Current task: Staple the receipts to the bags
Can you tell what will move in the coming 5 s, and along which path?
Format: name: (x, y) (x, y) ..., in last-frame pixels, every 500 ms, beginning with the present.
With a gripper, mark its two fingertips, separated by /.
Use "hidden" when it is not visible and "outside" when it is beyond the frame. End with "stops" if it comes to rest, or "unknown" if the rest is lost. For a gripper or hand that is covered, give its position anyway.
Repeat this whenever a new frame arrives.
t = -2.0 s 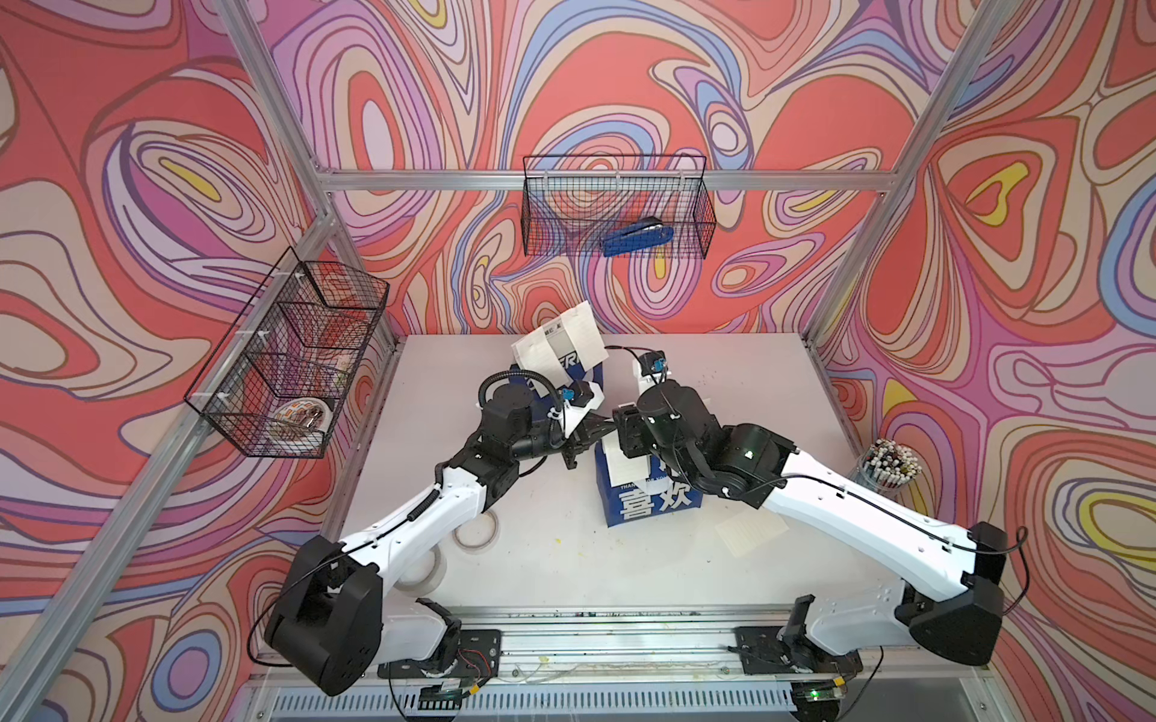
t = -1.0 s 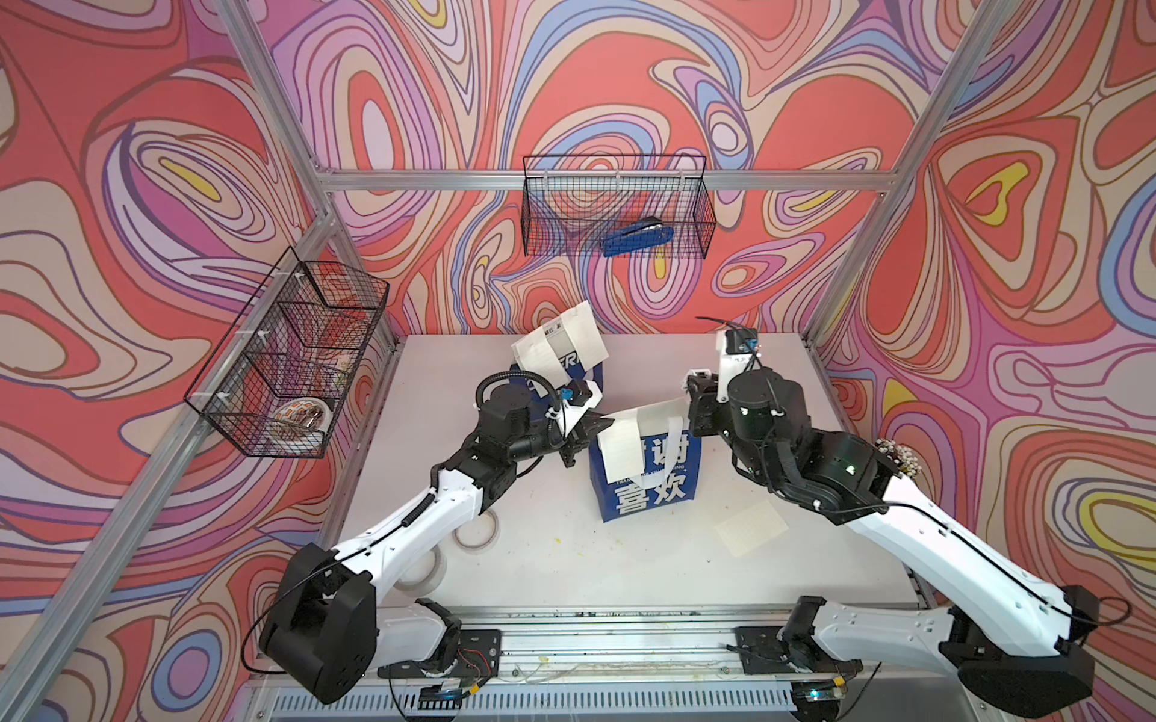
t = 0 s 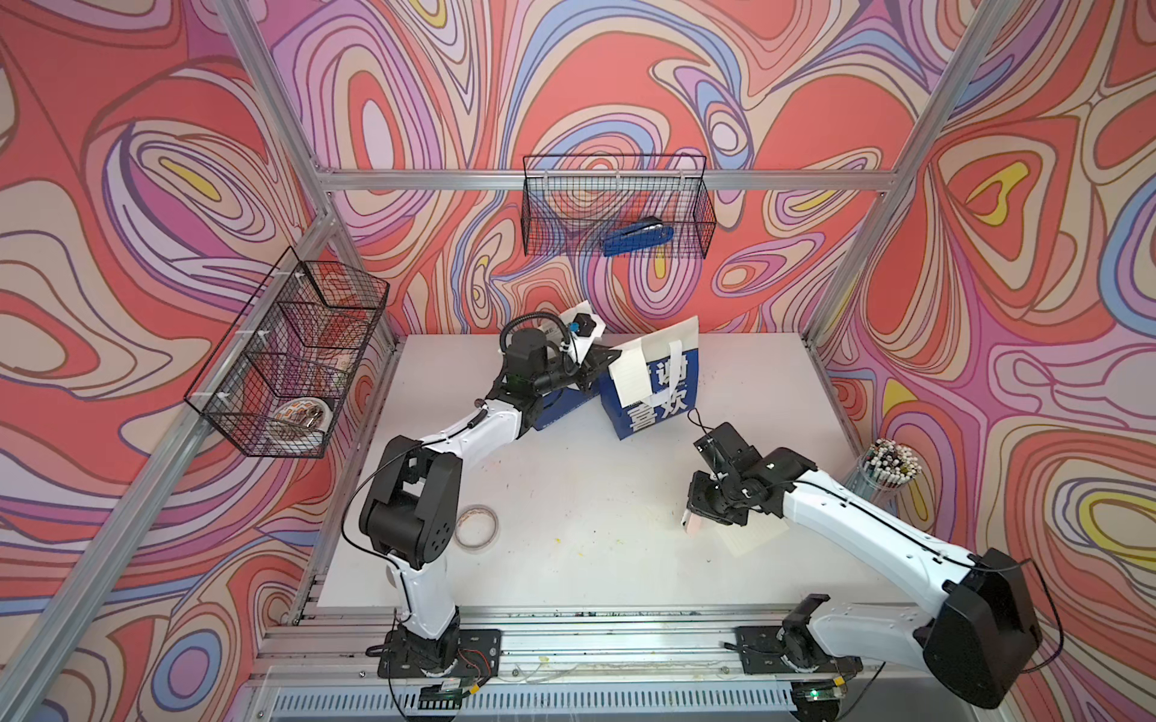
blue and white bag: (652, 379) (646, 398) (641, 398) (635, 423) (629, 431) stops
white paper receipt: (750, 529) (750, 529) (750, 529) (750, 529) (750, 529) (753, 529) (755, 529) (747, 504) (729, 451) (689, 418) (660, 406)
robot's left gripper: (620, 351)/(621, 352) (604, 366)/(604, 367) (600, 369)/(600, 370) (596, 386)/(596, 387) (590, 390)/(593, 404) (576, 366)/(589, 409) (560, 364)/(578, 411) (559, 356)/(581, 402) (590, 345)/(616, 375) (619, 347)/(641, 365) (625, 377)/(641, 399)
robot's right gripper: (690, 505)/(703, 510) (686, 530)/(698, 536) (710, 492)/(754, 521) (761, 507)/(788, 550) (742, 511)/(765, 553) (741, 511)/(756, 541) (749, 523)/(755, 536) (760, 526)/(763, 531) (747, 458)/(749, 460) (676, 422)/(677, 422) (660, 411)/(660, 411)

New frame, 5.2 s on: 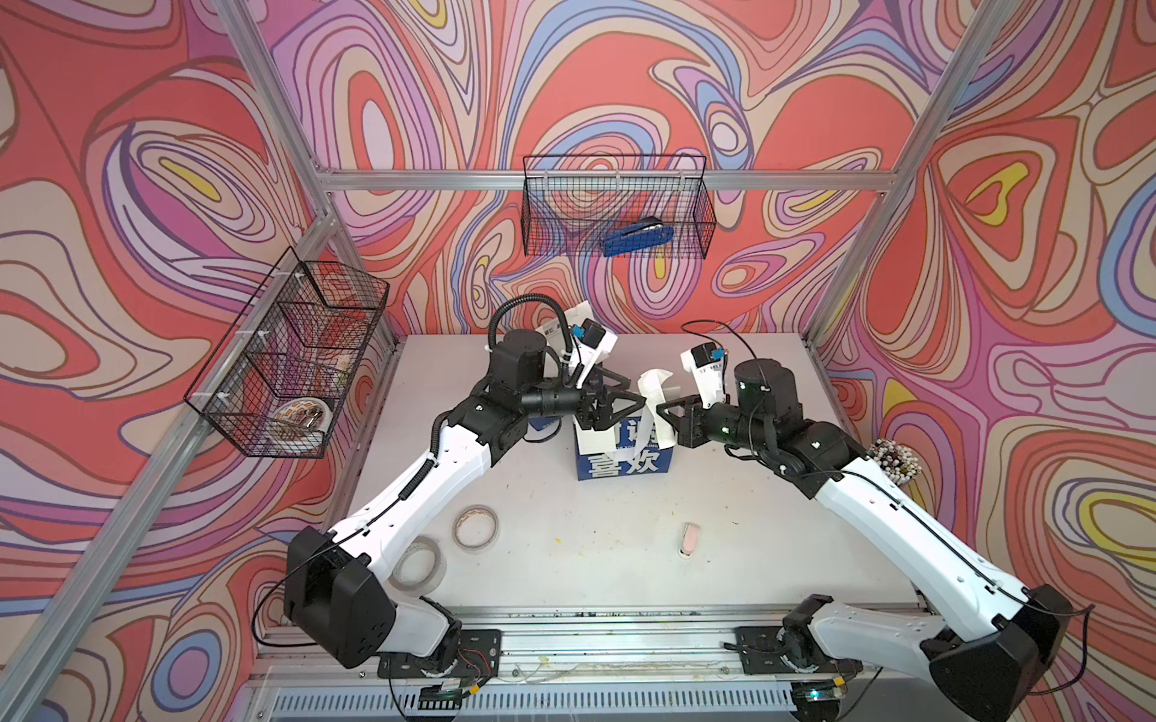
white paper receipt: (656, 404) (650, 407) (648, 408) (652, 431) (649, 462) (656, 455) (665, 444) (671, 435) (665, 427) (660, 420) (656, 418)
robot's left gripper: (630, 383)/(644, 401) (634, 387)/(646, 396) (642, 384)/(643, 384) (644, 408)/(644, 409) (639, 443)/(639, 444) (639, 433)/(638, 448) (649, 368)/(656, 425) (661, 364)/(664, 414) (661, 371)/(662, 403) (649, 387)/(650, 403) (649, 389)/(650, 401)
robot's right gripper: (658, 409)/(658, 409) (652, 409)/(653, 409) (646, 411)/(650, 410) (652, 437)/(674, 412) (646, 472)/(650, 445) (643, 463)/(643, 462) (667, 440)/(667, 439) (660, 427)/(660, 427) (653, 421)/(653, 420) (651, 411)/(651, 411) (644, 416)/(645, 416)

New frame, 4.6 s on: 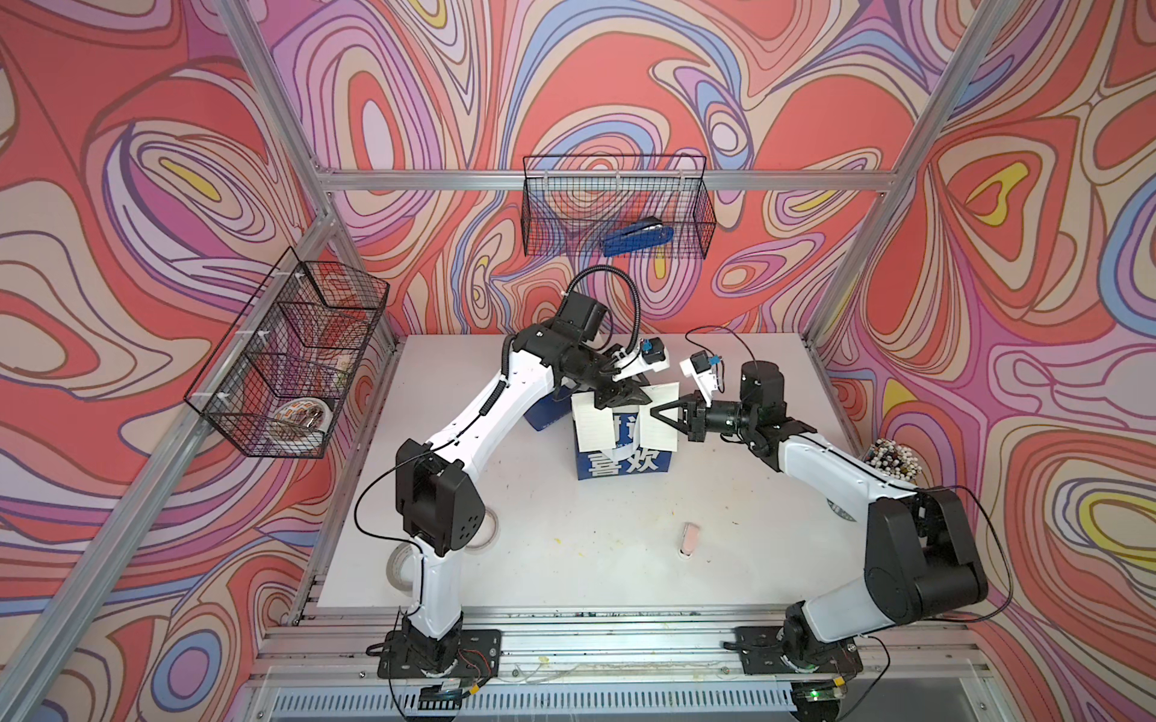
small pink stapler: (690, 538) (690, 538) (690, 538) (690, 538) (690, 538) (690, 538) (690, 538) (691, 531) (691, 481) (683, 390) (679, 383)
robot's right gripper: (650, 412)/(651, 412) (644, 415)/(644, 415) (646, 409)/(646, 409) (648, 409)/(648, 409) (663, 417)/(673, 411) (707, 497)/(728, 516) (685, 524)/(712, 545) (687, 528)/(700, 538) (697, 456)/(707, 462) (675, 378)/(683, 375) (676, 375)/(686, 368)

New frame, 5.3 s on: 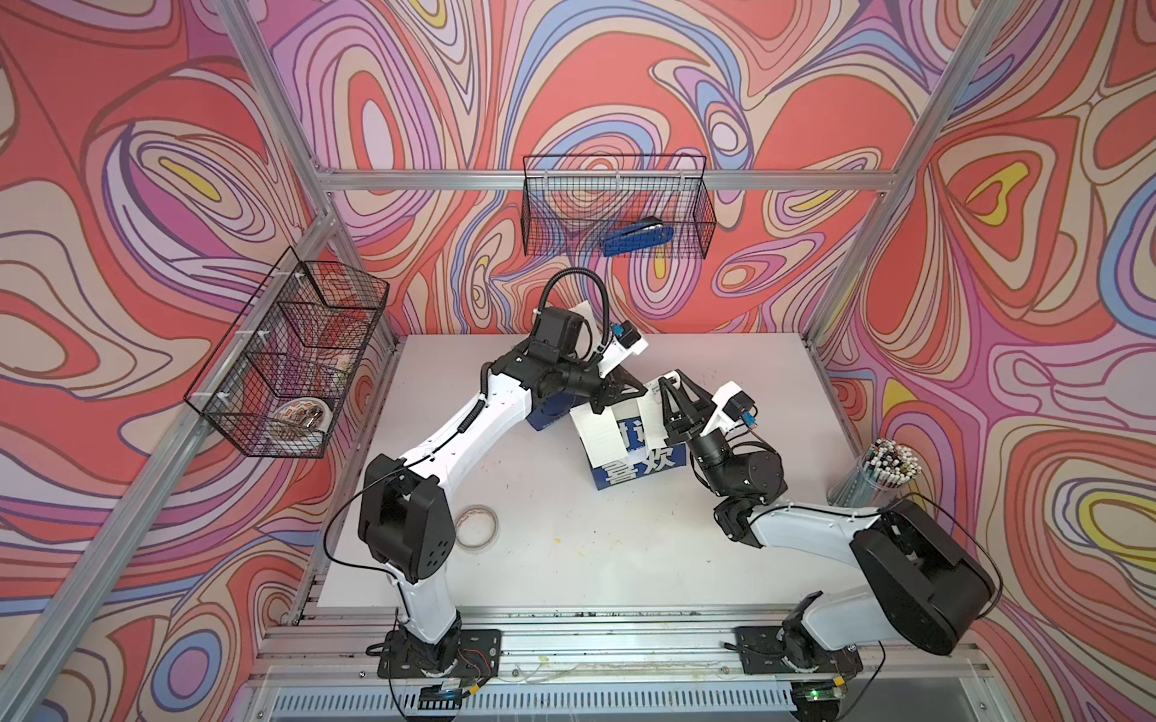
robot's right gripper: (662, 378)/(673, 373) (660, 373)/(670, 368) (657, 374)/(668, 369) (649, 363)/(660, 360) (649, 373)/(660, 369) (656, 369)/(668, 368) (657, 372)/(669, 373) (677, 377)/(689, 380) (673, 367)/(682, 372) (679, 371)/(687, 374) (680, 359)/(686, 363)

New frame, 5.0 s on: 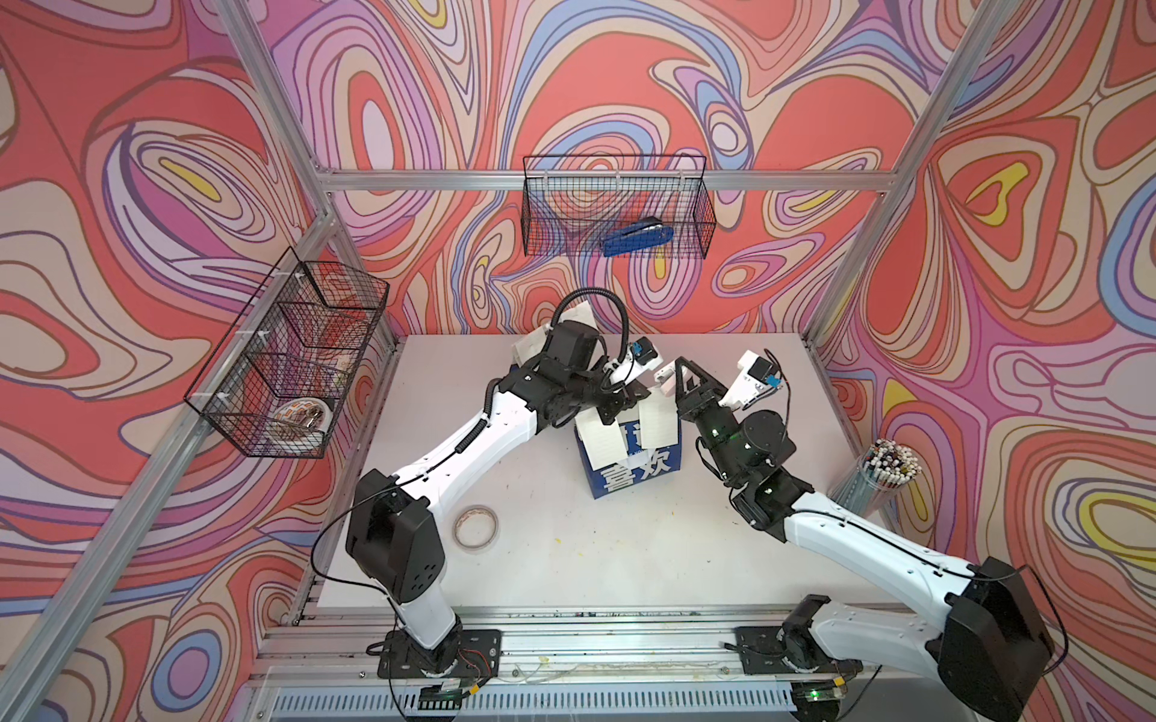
robot's right gripper: (680, 360)/(686, 363) (666, 373)/(676, 371) (670, 377)/(681, 374) (664, 377)/(676, 372) (661, 371)/(674, 368) (650, 360)/(664, 357) (651, 370)/(666, 366) (652, 372)/(667, 369) (654, 377)/(668, 372) (647, 379)/(676, 368) (669, 398)/(709, 359)

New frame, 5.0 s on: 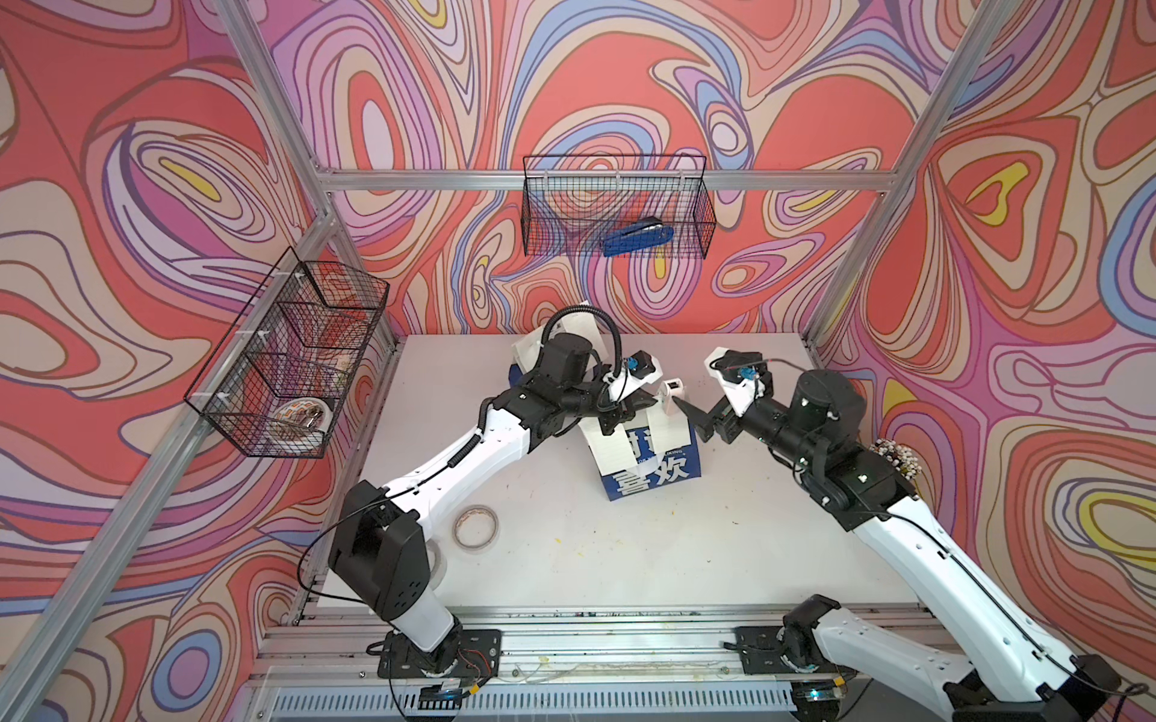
blue and white bag: (641, 448) (640, 467) (639, 469) (641, 472) (642, 474) (640, 474) (635, 459) stops
white paper receipt: (667, 424) (667, 447) (667, 454) (668, 457) (671, 458) (667, 458) (662, 440) stops
small pink stapler: (674, 395) (672, 418) (671, 427) (671, 429) (672, 428) (669, 428) (665, 414) (663, 405) stops
robot's left gripper: (655, 400)/(655, 401) (654, 419)/(654, 420) (654, 426)/(654, 427) (656, 427)/(656, 428) (656, 430)/(656, 431) (655, 428)/(655, 429) (651, 413)/(651, 414) stops
robot's right gripper: (674, 397)/(713, 356) (679, 445)/(686, 396) (665, 453)/(663, 409) (651, 456)/(649, 427) (652, 447)/(652, 435) (656, 454)/(656, 417) (673, 403)/(694, 384) (658, 391)/(682, 385) (651, 395)/(676, 389) stops

